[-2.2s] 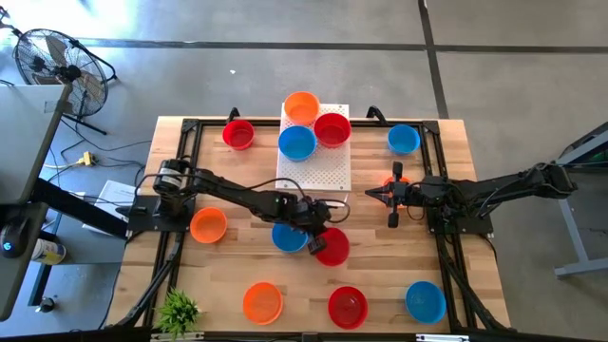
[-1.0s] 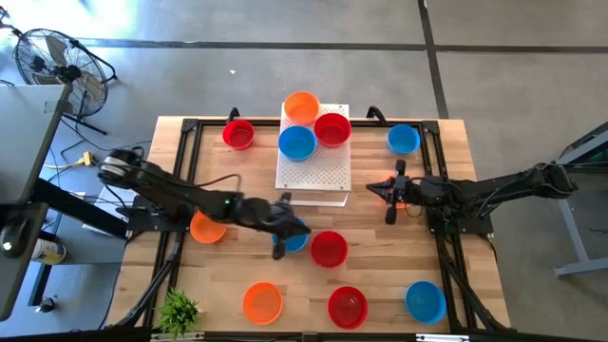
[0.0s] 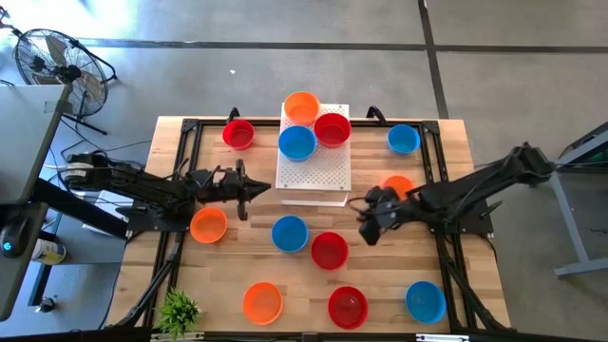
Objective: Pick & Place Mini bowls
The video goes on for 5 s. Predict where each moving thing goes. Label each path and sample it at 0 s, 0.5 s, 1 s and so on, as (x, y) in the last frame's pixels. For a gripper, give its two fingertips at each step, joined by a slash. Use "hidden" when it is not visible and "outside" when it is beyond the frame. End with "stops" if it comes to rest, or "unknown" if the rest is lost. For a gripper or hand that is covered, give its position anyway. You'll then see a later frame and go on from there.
red mini bowl: (330, 250) (330, 250) (330, 250) (331, 238) (327, 226) (327, 167) (332, 131) stops
robot's right gripper: (356, 220)/(359, 216) (347, 263)/(345, 251) (347, 265)/(342, 259) (339, 257)/(339, 256) (330, 252)/(330, 252) (330, 179)/(330, 179) (330, 140)/(330, 139) stops

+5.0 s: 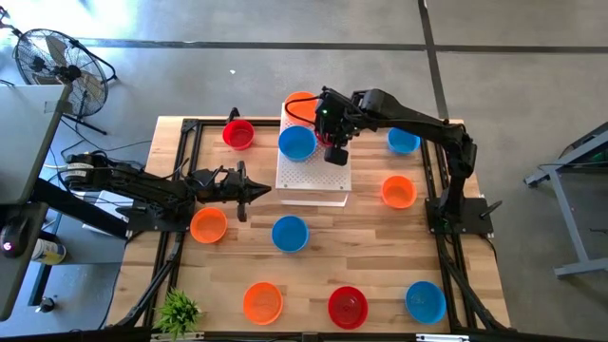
robot's right gripper: (330, 139)/(330, 139) (328, 140)/(330, 135) (327, 141)/(327, 140) (329, 143)/(330, 140) (327, 155)/(327, 155) (320, 170)/(320, 170) (361, 176)/(361, 176) (402, 195)/(404, 193) (393, 215)/(398, 206) (390, 207)/(393, 201) (388, 207)/(388, 206)

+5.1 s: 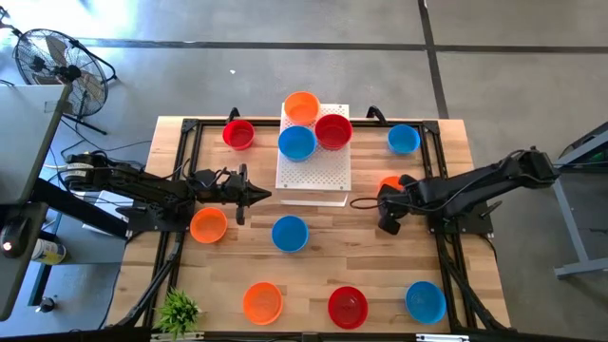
orange mini bowl: (394, 192) (384, 161) (333, 110) (303, 101) (303, 99) (303, 102) (302, 105) stops
robot's left gripper: (272, 194)/(272, 194) (272, 194)/(272, 195) (272, 194)/(272, 195) (272, 195)/(272, 195) (272, 195)/(272, 195) (272, 195)/(272, 195) (272, 195)/(272, 195) (272, 195)/(272, 195) (272, 195)/(272, 195) (274, 205)/(274, 205) (272, 233)/(272, 233)
robot's right gripper: (386, 206)/(386, 206) (376, 180)/(376, 180) (331, 134)/(331, 134) (307, 120)/(307, 120) (306, 117)/(306, 117) (305, 119)/(305, 117) (305, 119)/(305, 115) (311, 116)/(311, 111) (336, 126)/(336, 126) (363, 155)/(363, 154) (364, 173)/(364, 173)

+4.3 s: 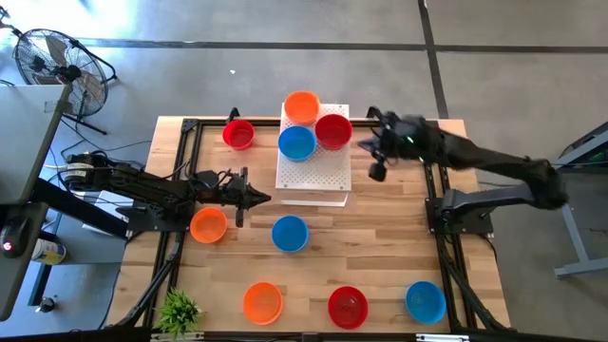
blue mini bowl: (290, 234) (290, 234) (290, 234) (290, 234) (280, 231) (279, 218) (286, 136) (290, 137) (294, 139) stops
robot's left gripper: (272, 199)/(272, 199) (274, 226)/(274, 226) (279, 239)/(277, 246) (284, 245)/(282, 253) (280, 250)/(280, 250) (280, 234)/(280, 234) (293, 154)/(293, 154) (298, 149)/(298, 150) (302, 151)/(302, 151) (299, 150)/(300, 156) (298, 141)/(300, 149)
robot's right gripper: (356, 144)/(356, 144) (365, 167)/(365, 167) (364, 183)/(364, 183) stops

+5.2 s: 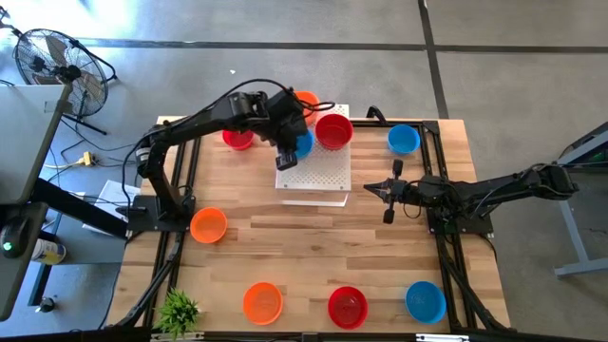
orange mini bowl: (208, 225) (208, 225) (208, 225) (208, 225) (208, 225) (208, 225) (208, 225) (208, 225) (217, 211) (236, 182) (242, 177)
robot's left gripper: (298, 142)/(299, 150) (304, 151)/(304, 152) (302, 155)/(302, 155) (287, 162)/(287, 162) (263, 161)/(263, 161) (225, 198)/(225, 198) (223, 220)/(223, 220) (224, 224)/(230, 228) (233, 224)/(234, 224) (253, 179)/(253, 179) (252, 187)/(254, 189)

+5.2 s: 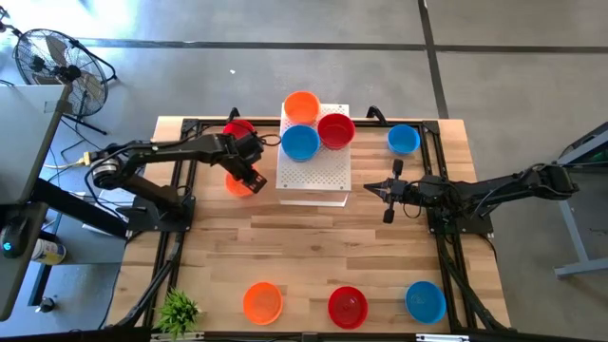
orange mini bowl: (242, 181) (242, 181) (242, 181) (242, 181) (243, 181) (244, 181) (247, 183) (246, 186) (247, 163) (262, 122) (275, 86)
robot's left gripper: (252, 178)/(255, 182) (238, 167)/(243, 171) (230, 162)/(236, 166) (233, 163)/(238, 169) (235, 169)/(237, 172) (236, 168)/(239, 173) (236, 168)/(239, 173) (238, 173)/(239, 175) (240, 155)/(240, 155) (237, 98)/(237, 98) (270, 81)/(270, 81)

